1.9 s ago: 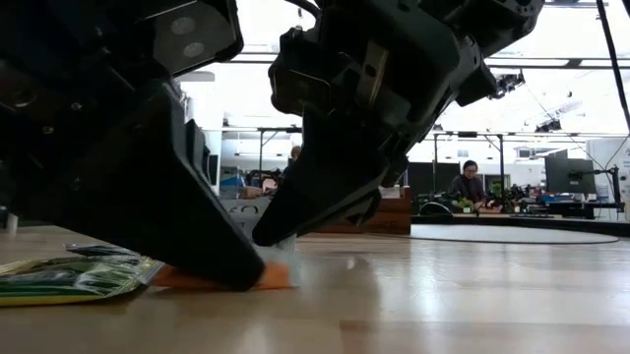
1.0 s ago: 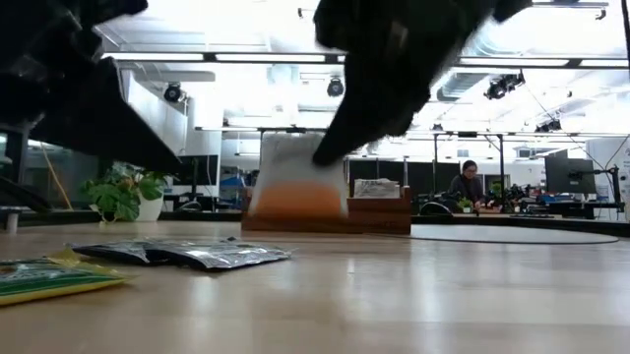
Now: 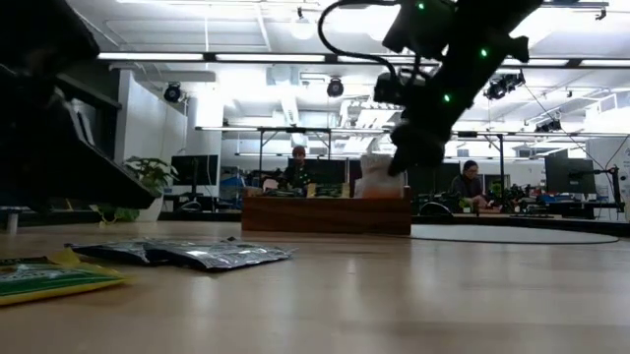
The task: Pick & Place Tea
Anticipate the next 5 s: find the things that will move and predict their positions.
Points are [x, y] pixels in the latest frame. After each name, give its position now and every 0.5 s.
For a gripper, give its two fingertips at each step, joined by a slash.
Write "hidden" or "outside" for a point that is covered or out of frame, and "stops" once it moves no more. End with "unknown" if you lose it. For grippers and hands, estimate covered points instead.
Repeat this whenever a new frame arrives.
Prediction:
white and orange Tazo tea packet: [382, 179] [380, 188] [379, 194] stops
dark foil tea packet: [217, 255] [217, 255] [217, 255] [217, 255] [217, 255] [217, 255] [217, 255] [216, 256] [220, 257] [225, 257] [235, 257]
robot's left gripper: [150, 172]/[150, 172] [145, 172]/[145, 172] [143, 175]/[143, 175] [142, 176]/[142, 176] [141, 178]/[141, 178] [137, 177]/[137, 177] [219, 183]/[219, 183] [201, 207]/[201, 207] [191, 248]/[191, 248] [183, 262]/[183, 262] [181, 266]/[181, 266]
robot's right gripper: [390, 172]/[390, 172] [394, 193]/[394, 192] [388, 193]/[390, 186] [384, 161]/[387, 155] [368, 92]/[369, 98] [362, 81]/[362, 81] [345, 137]/[346, 143] [340, 143]/[341, 149] [339, 137]/[340, 148] [342, 128]/[343, 147] [317, 160]/[322, 172]

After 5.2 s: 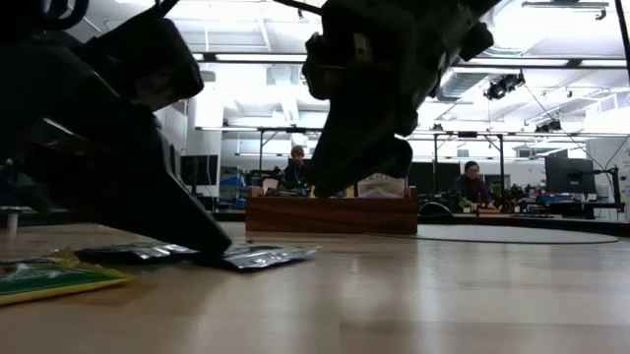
dark foil tea packet: [245, 257] [272, 257] [282, 256] [279, 254] [279, 253] [273, 252] [274, 249] [304, 213] [308, 160] [294, 142] [290, 170]
robot's left gripper: [193, 280]/[193, 280] [221, 282]/[221, 282] [227, 286]/[227, 286] [229, 285]/[229, 285] [230, 285]/[230, 285] [230, 285]/[230, 285] [194, 227]/[194, 227] [211, 194]/[211, 194] [161, 200]/[161, 200] [126, 183]/[126, 183] [125, 185]/[125, 185]
robot's right gripper: [311, 181]/[318, 194] [325, 210]/[337, 227] [331, 223]/[349, 245] [309, 244]/[331, 274] [303, 244]/[320, 268] [308, 259]/[309, 260] [319, 269]/[319, 269] [352, 238]/[352, 238] [317, 127]/[317, 127] [305, 149]/[305, 149] [292, 163]/[292, 163]

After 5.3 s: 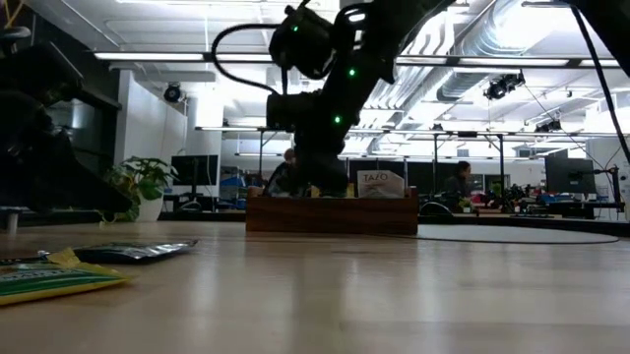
robot's left gripper: [124, 187]/[125, 187] [124, 188]/[124, 188] [121, 192]/[121, 192] [121, 192]/[121, 192] [112, 199]/[112, 199] [111, 220]/[111, 220] [118, 198]/[118, 198] [87, 231]/[86, 231] [86, 252]/[86, 252] stops
robot's right gripper: [295, 183]/[295, 183] [292, 187]/[292, 187] [293, 190]/[293, 179] [283, 164]/[285, 152] [242, 134]/[248, 132] [237, 119]/[243, 117] [240, 122]/[247, 120] [238, 121]/[246, 122] [227, 108]/[239, 123] [191, 162]/[206, 181] [198, 191]/[215, 206]

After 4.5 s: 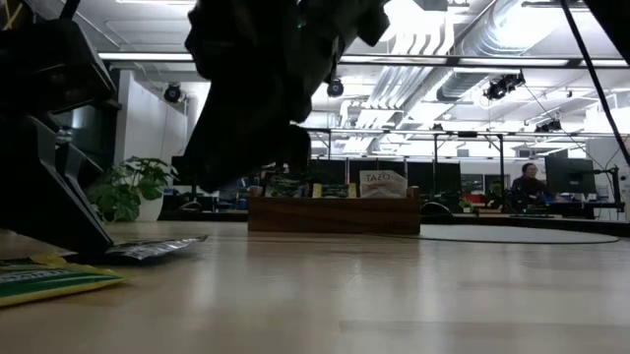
dark foil tea packet: [136, 251] [132, 250] [128, 249] [124, 248] [124, 247] [143, 242] [216, 215] [258, 197] [272, 189] [284, 183] [284, 184]
robot's left gripper: [83, 257]/[83, 257] [87, 256]/[87, 256] [88, 256]/[88, 256] [93, 253]/[93, 253] [94, 253]/[94, 253] [104, 239]/[104, 239] [123, 195]/[123, 195] [121, 204]/[121, 204] stops
robot's right gripper: [190, 167]/[206, 186] [198, 191]/[215, 206] [187, 238]/[207, 251] [153, 259]/[178, 276] [158, 261]/[173, 271] [188, 257]/[189, 257] [245, 227]/[245, 227] [279, 175]/[279, 175] [291, 169]/[291, 169] [293, 174]/[293, 174] [291, 179]/[291, 179]

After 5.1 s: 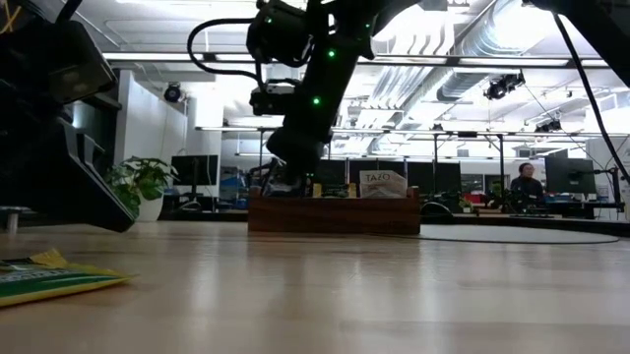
robot's left gripper: [123, 202]/[123, 202] [123, 202]/[123, 202] [123, 202]/[123, 202] [123, 202]/[123, 202] [119, 225]/[119, 225] [120, 230]/[120, 230] [123, 228]/[123, 228] [132, 221]/[132, 221] [134, 220]/[134, 220] stops
robot's right gripper: [290, 179]/[290, 179] [291, 182]/[291, 182] [286, 186]/[286, 186] [284, 190]/[287, 184] [283, 190]/[288, 181] [279, 182]/[284, 174] [269, 134]/[276, 130] [232, 92]/[244, 95] [117, 38]/[149, 59] [108, 46]/[142, 70] [95, 26]/[133, 55]

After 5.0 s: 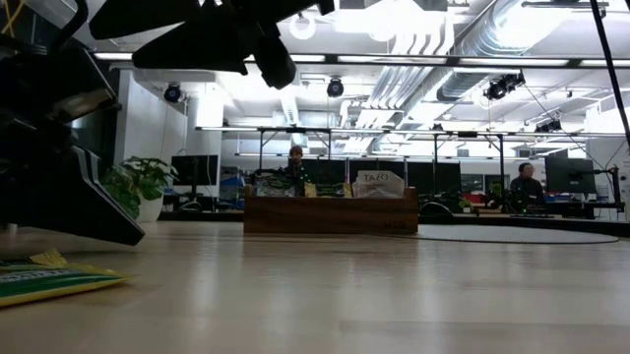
green and yellow tea packet: [41, 281] [41, 281] [41, 281] [41, 281] [41, 281] [27, 274] [17, 266] [17, 265] [29, 267] [30, 265] [35, 257]
robot's left gripper: [136, 217]/[136, 217] [132, 221]/[132, 221] [123, 229]/[123, 229] [94, 239]/[94, 239] outside outside outside outside outside outside outside
robot's right gripper: [95, 26]/[133, 55] outside/[114, 7] outside [64, 150]/[64, 151] [60, 237]/[60, 237] [59, 265]/[59, 265] [49, 344]/[49, 344] outside outside outside [111, 321]/[111, 321]

